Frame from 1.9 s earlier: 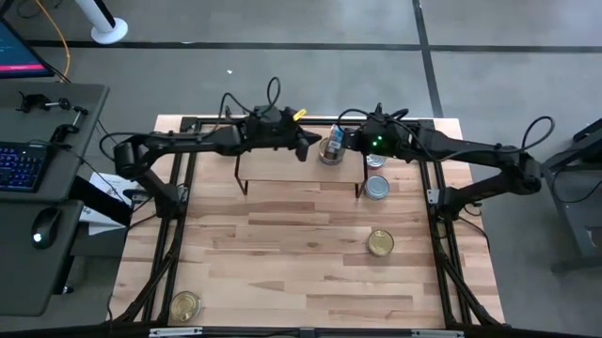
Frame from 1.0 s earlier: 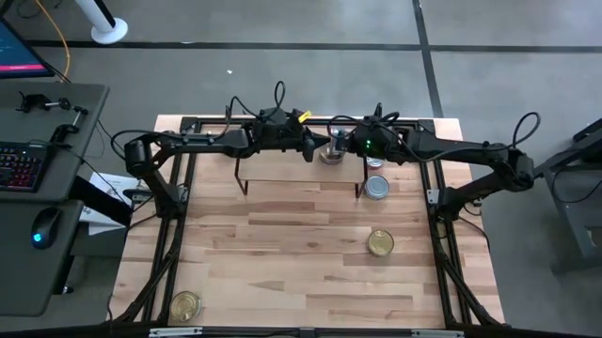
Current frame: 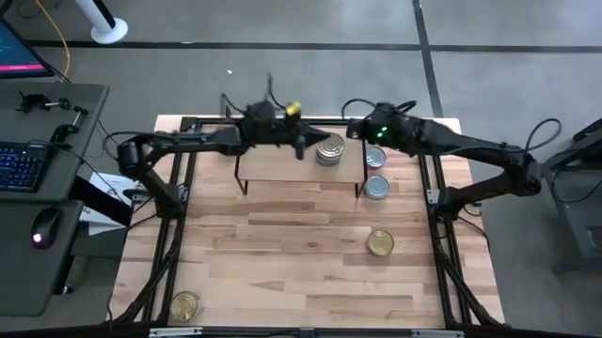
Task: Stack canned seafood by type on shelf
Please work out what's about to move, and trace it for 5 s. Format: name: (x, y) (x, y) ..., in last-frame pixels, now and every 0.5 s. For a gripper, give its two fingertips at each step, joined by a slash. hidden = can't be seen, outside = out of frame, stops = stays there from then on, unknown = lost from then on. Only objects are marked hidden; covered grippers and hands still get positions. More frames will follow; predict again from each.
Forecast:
silver can with blue label: (330, 146) (330, 146) (331, 146) (339, 143) (345, 143) stops
wide silver can: (328, 153) (328, 153) (329, 153) (338, 151) (343, 150) stops
gold can with green label: (380, 243) (380, 243) (380, 243) (380, 243) (380, 243) (380, 243) (380, 243) (378, 243) (335, 238) (317, 237) (318, 237)
robot's left gripper: (329, 134)/(329, 134) (294, 157)/(294, 157) (313, 157)/(313, 157) (326, 154)/(326, 154) (324, 153)/(324, 153) (286, 188)/(286, 188) (280, 211)/(280, 211) (292, 223)/(292, 223) (301, 237)/(301, 237) (299, 237)/(299, 237) (311, 242)/(311, 242)
robot's right gripper: (353, 126)/(353, 126) (349, 119)/(349, 119) (348, 121)/(348, 121) (347, 124)/(347, 124) (348, 130)/(348, 130) (356, 192)/(356, 192) (387, 248)/(387, 248) (379, 245)/(379, 245) (334, 239)/(334, 239) (331, 231)/(331, 231) (337, 238)/(337, 238)

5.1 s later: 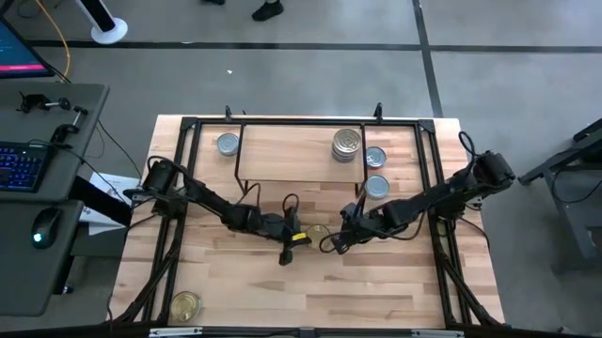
gold can with green label: (318, 237) (317, 237) (314, 239) (312, 242) (311, 244) (310, 245) (310, 245) (306, 242) (300, 235) (302, 233) hidden
robot's left gripper: (311, 242)/(311, 242) (311, 238)/(311, 238) (307, 239)/(307, 239) (306, 238)/(306, 238) (302, 237)/(302, 237) (300, 245)/(300, 245) (301, 239)/(301, 239) (300, 238)/(300, 238) (294, 235)/(294, 235) (274, 232)/(274, 232) (263, 236)/(263, 236)
robot's right gripper: (338, 237)/(338, 237) (334, 232)/(334, 232) (326, 237)/(326, 237) (318, 245)/(318, 245) (328, 242)/(328, 242) (324, 254)/(324, 254) (321, 253)/(321, 253) (314, 254)/(314, 254) (310, 248)/(310, 248) (300, 231)/(300, 231) (312, 225)/(305, 211)

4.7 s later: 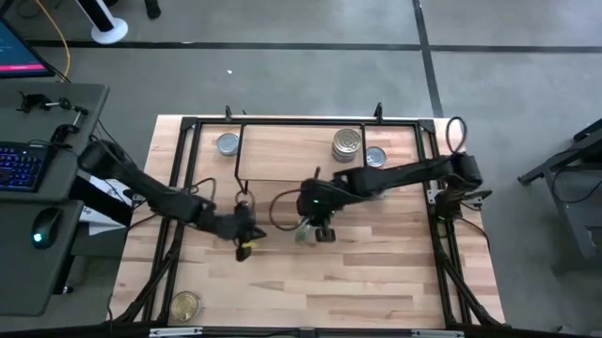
gold can with green label: (304, 232) hidden hidden hidden (306, 153) hidden hidden hidden (319, 149) stops
robot's left gripper: (266, 235)/(266, 235) (262, 237)/(262, 237) (262, 236)/(262, 236) (254, 206)/(254, 206) (263, 196)/(263, 196) (271, 202)/(271, 202) (272, 200)/(272, 200) (272, 200)/(272, 200) (272, 200)/(272, 200) (272, 200)/(272, 200) (273, 214)/(273, 214)
robot's right gripper: (306, 224)/(306, 220) (312, 228)/(300, 214) (310, 228)/(299, 219) (291, 206)/(288, 199) (310, 147)/(311, 140) (317, 154)/(318, 144) (319, 150)/(321, 140) (319, 154)/(321, 144) (318, 160)/(320, 150) (317, 165)/(320, 152) (333, 216)/(336, 204)

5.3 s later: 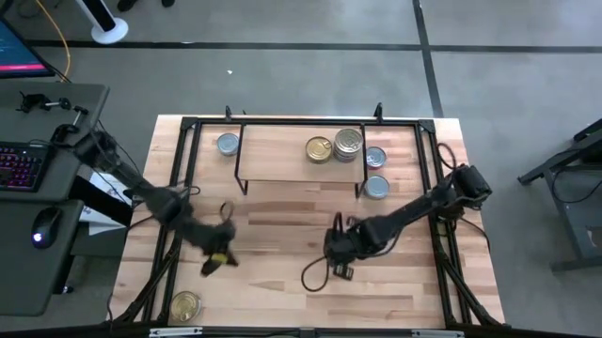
gold can with pale label: (185, 306) (187, 305) (207, 293) (268, 253) (289, 242) (290, 242) (292, 243) (287, 244) (279, 245) (276, 244) hidden
robot's left gripper: (238, 265)/(238, 265) (185, 308)/(185, 308) (214, 283)/(214, 283) (288, 249)/(288, 249) (292, 241)/(292, 241) (280, 238)/(280, 238) (281, 241)/(281, 241) (280, 240)/(280, 240) (264, 233)/(264, 233) (249, 234)/(249, 234) (261, 236)/(261, 236)
robot's right gripper: (339, 250)/(339, 249) (347, 262)/(347, 262) (344, 253)/(344, 253) (350, 236)/(350, 236) (344, 241)/(344, 241) (312, 247)/(312, 247) (304, 242)/(304, 242) (286, 242)/(286, 242) (284, 236)/(284, 235) (276, 252)/(270, 238) (285, 248)/(278, 236)

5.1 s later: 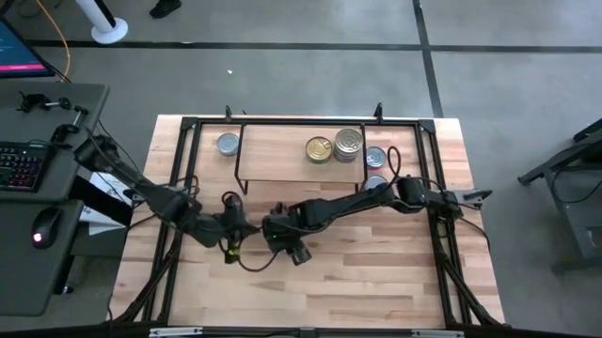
silver can with teal label: (376, 187) (376, 187) (376, 187) (376, 187) (376, 187) (376, 187) (376, 187) (376, 187) (375, 198) (366, 222) (308, 241)
robot's left gripper: (260, 231)/(260, 231) (235, 176)/(235, 176) (254, 208)/(254, 208) (254, 207)/(254, 207) (254, 207)/(254, 207) (254, 207)/(254, 207) (258, 203)/(258, 203) (267, 206)/(267, 206) (284, 222)/(284, 222) (295, 221)/(295, 221) (296, 233)/(296, 233)
robot's right gripper: (284, 247)/(280, 237) (295, 192)/(295, 184) (320, 143)/(321, 136) (322, 148)/(323, 138) (318, 156)/(320, 140) (315, 161)/(320, 145) (360, 230)/(363, 222) (384, 198)/(384, 197) (379, 194)/(379, 194) (366, 233)/(366, 233) (317, 251)/(317, 251)

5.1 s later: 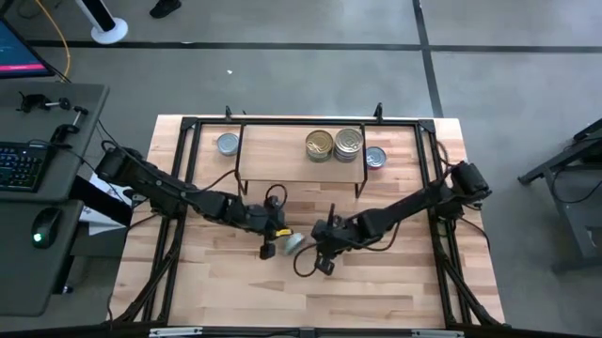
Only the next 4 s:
silver can with teal label: (294, 244) (271, 249) (248, 254) (225, 259) (236, 256) (270, 183) (281, 158) stops
robot's left gripper: (293, 234)/(293, 234) (254, 248)/(254, 248) (239, 256)/(238, 264) (223, 251)/(222, 267) (230, 253)/(229, 261) (272, 168)/(275, 175) (278, 159)/(282, 163) (278, 153)/(284, 159) (273, 146)/(279, 154)
robot's right gripper: (316, 249)/(316, 249) (326, 231)/(326, 231) (325, 224)/(325, 224) (325, 223)/(325, 223) (325, 221)/(325, 221) (326, 200)/(326, 200) (291, 163)/(291, 163) (289, 159)/(289, 159) (290, 155)/(290, 155)

